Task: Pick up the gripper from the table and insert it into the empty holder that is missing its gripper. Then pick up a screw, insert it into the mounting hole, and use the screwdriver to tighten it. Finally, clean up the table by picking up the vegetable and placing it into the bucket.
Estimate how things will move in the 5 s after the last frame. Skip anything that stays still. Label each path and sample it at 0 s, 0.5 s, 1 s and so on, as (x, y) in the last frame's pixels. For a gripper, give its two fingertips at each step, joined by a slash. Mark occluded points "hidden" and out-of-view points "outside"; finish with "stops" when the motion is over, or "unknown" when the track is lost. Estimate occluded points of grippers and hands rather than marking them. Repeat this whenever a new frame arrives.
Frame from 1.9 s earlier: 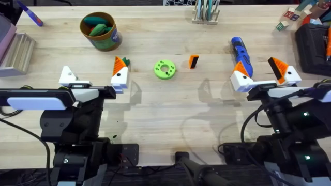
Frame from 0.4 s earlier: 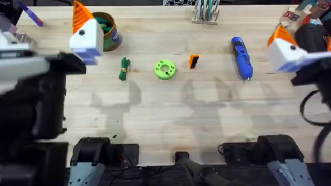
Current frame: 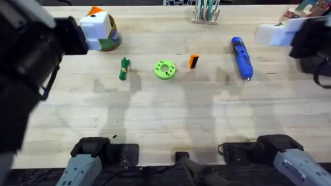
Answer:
left gripper: (26, 18)/(94, 6) (59, 35)/(117, 34) (70, 41)/(126, 41) (78, 44)/(127, 50) (88, 53)/(129, 63) (95, 65)/(133, 74) (103, 66)/(130, 73) (109, 63)/(123, 70) (99, 56)/(121, 63) (89, 50)/(119, 56) (79, 45)/(118, 51)
right gripper: (260, 30)/(310, 29) (245, 45)/(290, 44) stops

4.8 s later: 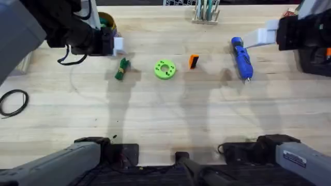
left gripper: (83, 45)/(118, 52) (74, 45)/(119, 49) (66, 45)/(119, 47) (57, 45)/(120, 44) (62, 45)/(122, 44) (67, 45)/(125, 43) (66, 47)/(123, 43) (60, 49)/(120, 43) (70, 52)/(128, 52) (103, 59)/(151, 76) (126, 69)/(164, 97)

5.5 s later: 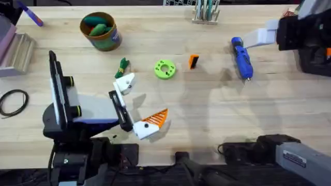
right gripper: (245, 45)/(290, 44) (245, 45)/(290, 44) (245, 45)/(290, 44) (245, 45)/(290, 44) (245, 45)/(290, 44) (245, 45)/(290, 44) (243, 45)/(288, 44) (241, 45)/(286, 43) (208, 56)/(247, 51) (192, 58)/(225, 52) (187, 57)/(216, 53)

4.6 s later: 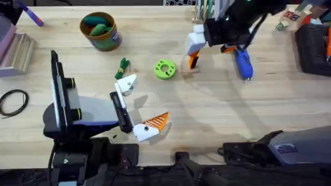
orange gripper finger with black pad: (193, 61) (193, 61) (193, 61) (193, 61) (193, 61) (193, 61) (196, 53) (195, 44) (171, 50) (158, 63) (160, 74)
right gripper: (190, 57)/(222, 52) (186, 57)/(215, 53) (184, 60)/(211, 56) (183, 64)/(207, 59) (185, 63)/(204, 60) (189, 62)/(199, 61) (193, 53)/(199, 53) (192, 42)/(196, 45) (169, 49)/(172, 53) (159, 62)/(161, 66) (163, 74)/(165, 79)

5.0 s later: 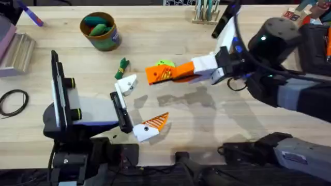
orange gripper finger with black pad: (160, 74) (155, 79) (150, 84) (148, 84) (146, 84) (144, 84) (143, 83) (139, 83) stops
right gripper: (163, 74)/(165, 79) (158, 78)/(161, 83) (153, 82)/(156, 87) (151, 82)/(154, 86) (148, 81)/(151, 86) (146, 81)/(149, 86) (145, 80)/(148, 85) (142, 80)/(145, 85) (141, 80)/(144, 86) stops

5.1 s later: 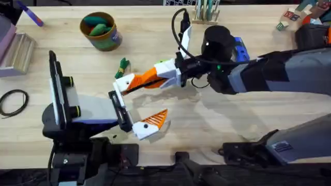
left gripper: (134, 73)/(168, 109) (149, 80)/(168, 110) (155, 83)/(168, 111) stops
right gripper: (138, 80)/(141, 86) (135, 77)/(144, 90) (138, 74)/(148, 89) (154, 65)/(165, 79) (173, 56)/(185, 67) (169, 62)/(184, 67) (165, 69)/(182, 66) (165, 73)/(181, 66) (167, 75)/(179, 65) (167, 75)/(176, 65) (161, 78)/(175, 64)

